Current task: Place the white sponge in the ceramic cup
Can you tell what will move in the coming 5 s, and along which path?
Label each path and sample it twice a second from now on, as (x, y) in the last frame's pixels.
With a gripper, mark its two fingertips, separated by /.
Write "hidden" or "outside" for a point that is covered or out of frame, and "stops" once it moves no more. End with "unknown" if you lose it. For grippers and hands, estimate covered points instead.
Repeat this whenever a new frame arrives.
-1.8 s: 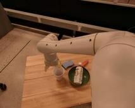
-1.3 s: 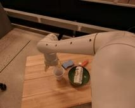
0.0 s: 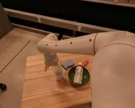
robot's right gripper: (47, 72)/(60, 70) (47, 71)/(60, 69) (57, 59)/(69, 58) (60, 57)/(72, 57) (62, 59)/(73, 60) (66, 59)/(77, 60) (66, 58)/(76, 57) (69, 60)/(80, 60) (68, 60)/(78, 61) (65, 60)/(75, 61) (63, 63)/(73, 64)

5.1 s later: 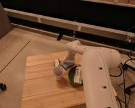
blue sponge: (67, 65) (68, 64) (69, 62) (69, 56) (67, 54) (65, 55) (62, 56) (59, 56) (60, 58) (60, 61) (60, 65)
robot's right gripper: (63, 63)/(73, 64) (67, 63)/(70, 63) (71, 60)/(72, 60) (72, 54)/(73, 54) (68, 49)/(69, 49) (64, 51)/(65, 51) (63, 53)/(64, 52) (59, 52)/(60, 51) (60, 53)/(61, 53) (61, 58)/(62, 58) (60, 61)/(61, 60)

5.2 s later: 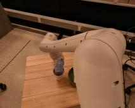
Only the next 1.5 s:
robot's right gripper: (58, 62)/(61, 60) (54, 66)/(63, 59) (52, 66)/(64, 58) (52, 66)/(64, 58)

